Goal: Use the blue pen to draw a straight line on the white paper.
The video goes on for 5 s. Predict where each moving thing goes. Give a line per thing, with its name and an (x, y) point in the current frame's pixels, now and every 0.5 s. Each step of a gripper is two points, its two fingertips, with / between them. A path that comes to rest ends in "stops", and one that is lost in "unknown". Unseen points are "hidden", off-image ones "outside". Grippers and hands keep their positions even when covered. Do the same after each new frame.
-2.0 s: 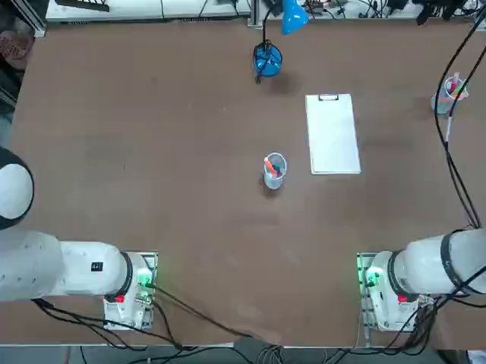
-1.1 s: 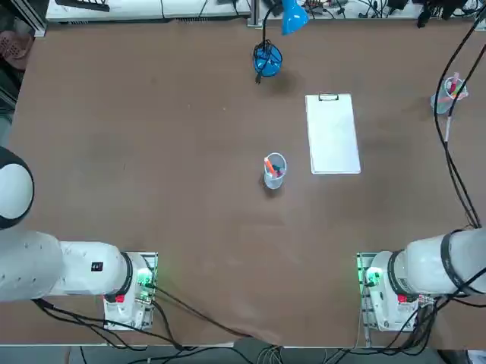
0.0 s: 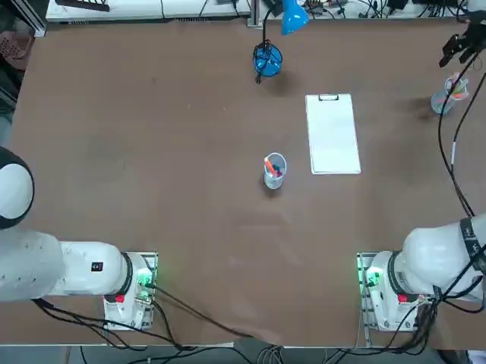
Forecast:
right gripper: (441, 66)/(462, 62) (444, 74)/(464, 72) (440, 78)/(459, 77) (437, 83)/(456, 81) (438, 86)/(457, 84) (440, 88)/(458, 86) (440, 88)/(457, 87) (440, 89)/(455, 88) (441, 89)/(454, 90) (443, 89)/(453, 91) (445, 88)/(452, 91)

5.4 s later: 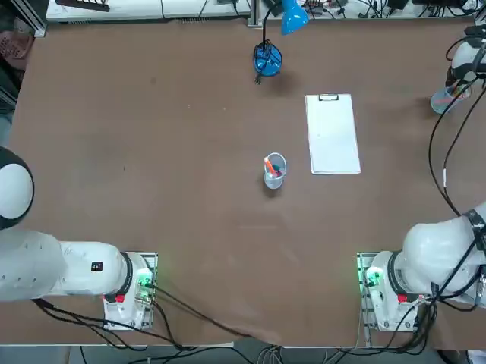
blue pen: (447, 96) (447, 96) (447, 96) (450, 93) (466, 71) (459, 52) (408, 63) (376, 93) (359, 115) (356, 126) (351, 131)
right gripper: (446, 87)/(451, 91) (448, 88)/(451, 92) (450, 88)/(452, 92) (452, 83)/(455, 86) (470, 63)/(473, 65) (462, 42)/(470, 44) (412, 52)/(420, 52) (377, 85)/(385, 85) (358, 109)/(364, 108) (354, 120)/(360, 120) (350, 126)/(356, 125)

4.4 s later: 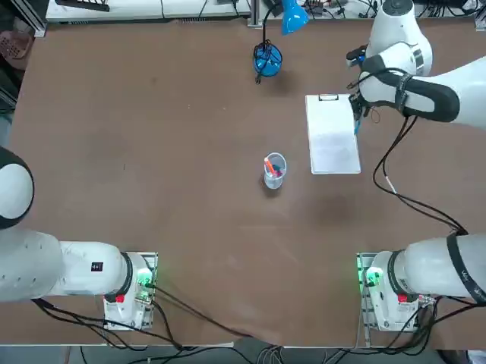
blue pen: (358, 124) (353, 129) (349, 133) (346, 134) (342, 135) (337, 136) (333, 136) (328, 136) (323, 136) (322, 132) (323, 126)
right gripper: (355, 119)/(361, 118) (351, 125)/(357, 123) (347, 128)/(353, 127) (344, 130)/(350, 128) (340, 131)/(346, 129) (335, 131)/(341, 130) (331, 132)/(337, 130) (327, 132)/(333, 131) (322, 133)/(328, 131) (320, 128)/(327, 126) (320, 121)/(327, 119)

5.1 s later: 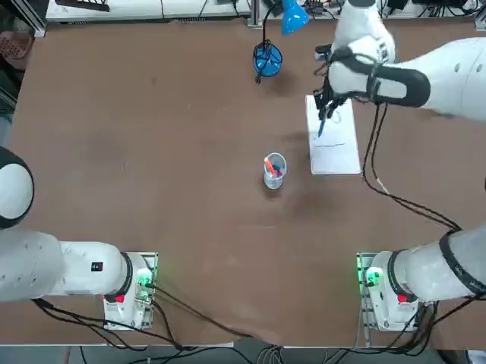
blue pen: (323, 124) (360, 94) (397, 71) (428, 71) (459, 71) (462, 74) (466, 77) (464, 84) (459, 88) (453, 94) (450, 97)
right gripper: (320, 119)/(327, 118) (359, 88)/(366, 87) (396, 65)/(404, 64) (429, 64)/(436, 64) (463, 62)/(468, 64) (467, 65)/(471, 68) (471, 67)/(474, 71) (470, 74)/(473, 77) (465, 77)/(468, 80) (461, 71)/(464, 75) (459, 52)/(471, 51)

